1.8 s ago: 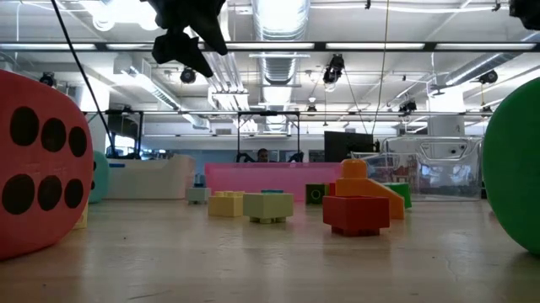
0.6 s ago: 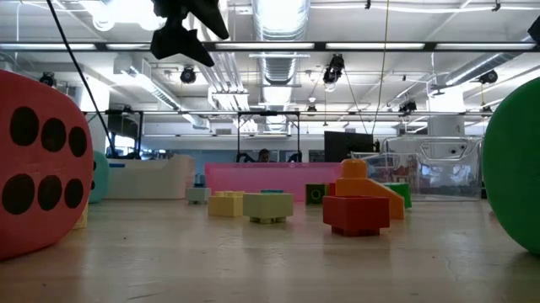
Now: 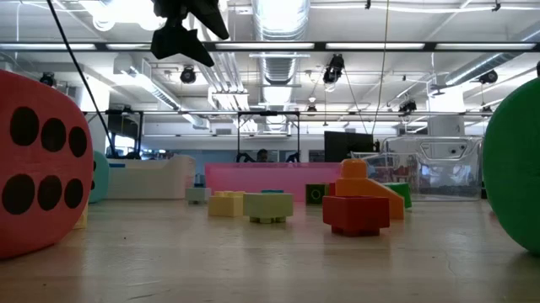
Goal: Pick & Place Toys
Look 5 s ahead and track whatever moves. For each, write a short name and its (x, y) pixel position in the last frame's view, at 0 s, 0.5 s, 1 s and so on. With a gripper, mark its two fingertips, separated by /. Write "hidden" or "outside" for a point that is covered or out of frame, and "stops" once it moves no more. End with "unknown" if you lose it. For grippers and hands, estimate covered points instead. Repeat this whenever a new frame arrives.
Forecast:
white flat block: hidden hidden hidden hidden hidden hidden hidden hidden (365, 72) (338, 82) (307, 109)
robot's left gripper: (212, 65)/(225, 38) (212, 64)/(225, 37) (212, 64)/(225, 37) (212, 64)/(225, 37) (212, 64)/(225, 37) (212, 64)/(225, 37) (212, 64)/(225, 37) (209, 58)/(222, 29) (208, 35)/(216, 4) (196, 22)/outside (195, 23)/outside
robot's right gripper: outside outside outside outside outside outside outside outside (441, 78)/(431, 99) (310, 71)/(327, 83) (288, 100)/(305, 110)

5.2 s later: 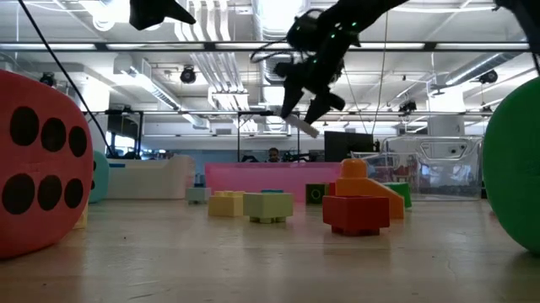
white flat block: (299, 123) (287, 157) hidden hidden hidden hidden hidden hidden hidden hidden hidden
robot's right gripper: (282, 117)/(299, 126) (273, 156)/(288, 159) (276, 175)/(287, 175) (284, 185)/(292, 183) (284, 185)/(292, 183) (287, 186)/(296, 183) (286, 147)/(299, 149) (344, 93)/(362, 109) (440, 97)/(489, 111) (475, 152)/outside (476, 186)/outside

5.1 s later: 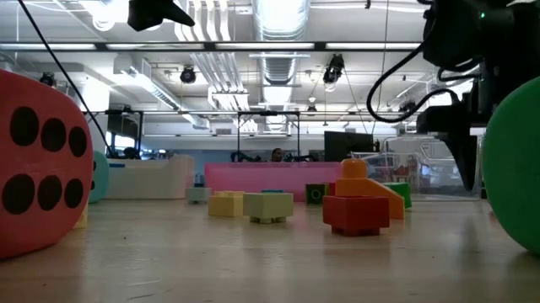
robot's left gripper: (194, 25)/outside (193, 24)/outside (193, 24)/outside (202, 11)/outside outside outside outside outside outside outside outside
robot's right gripper: (471, 191)/outside (479, 206)/(536, 208) (489, 207)/(518, 208) (394, 105)/(411, 115) outside outside outside outside outside outside outside

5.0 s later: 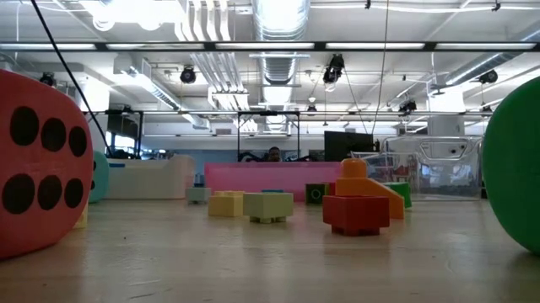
red toy block: hidden hidden (173, 80) (170, 116) (164, 153) hidden hidden hidden hidden hidden hidden
robot's left gripper: outside outside (190, 56)/(200, 42) (162, 132)/(176, 128) (156, 166)/(168, 166) (157, 177)/(170, 177) (154, 187)/(167, 187) (153, 188)/(166, 188) (147, 189)/(175, 187) (155, 171)/(182, 165) (169, 125)/(193, 105)
robot's right gripper: outside outside outside outside outside outside outside outside outside outside outside/(520, 17)

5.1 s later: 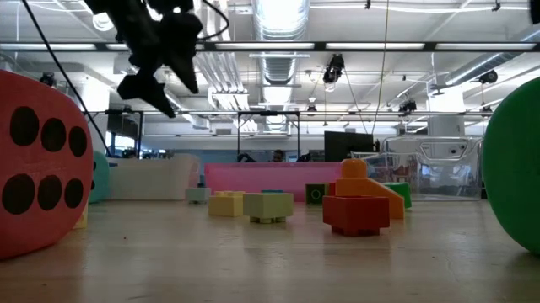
green foam die: (521, 165) (520, 165) (519, 165) (515, 165) (508, 163) (475, 113) (436, 51) (417, 66) (404, 99) (391, 133) (393, 147)
robot's left gripper: (174, 116)/(196, 92) (178, 103)/(198, 71) (192, 80)/(208, 42) (191, 79)/(208, 40) (190, 78)/(206, 38) (189, 77)/(204, 36) (189, 76)/(204, 34) (190, 75)/(205, 33) (190, 76)/(206, 34) (190, 77)/(207, 37) (190, 78)/(209, 38)
robot's right gripper: outside outside outside outside outside outside (448, 16)/(461, 36) (384, 40)/(391, 51) (384, 77)/(391, 83) (392, 120)/(399, 122) (383, 142)/(389, 143)

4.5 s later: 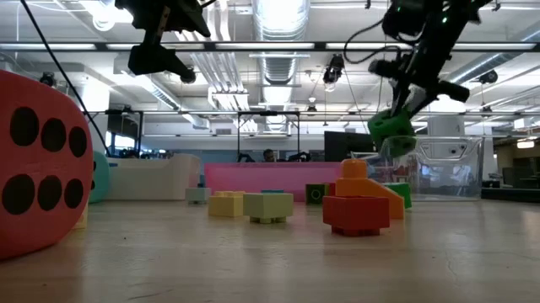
green foam die: (391, 133) (393, 147) (394, 161) (395, 171) (393, 173) (388, 175) stops
robot's left gripper: (190, 77)/(207, 37) (190, 78)/(209, 38) (190, 78)/(209, 38) (190, 78)/(209, 38) (190, 78)/(209, 38) (190, 78)/(209, 39) (189, 79)/(208, 39) (194, 62)/(199, 16) (191, 9)/outside outside outside
robot's right gripper: (392, 120)/(399, 122) (383, 142)/(389, 143) (383, 151)/(387, 150) (385, 158)/(389, 157) (386, 160)/(389, 158) (380, 158)/(394, 150) (367, 113)/(386, 116) (391, 49)/(396, 69) (382, 72)/(383, 97) (352, 136)/(359, 144) (353, 171)/(358, 169)

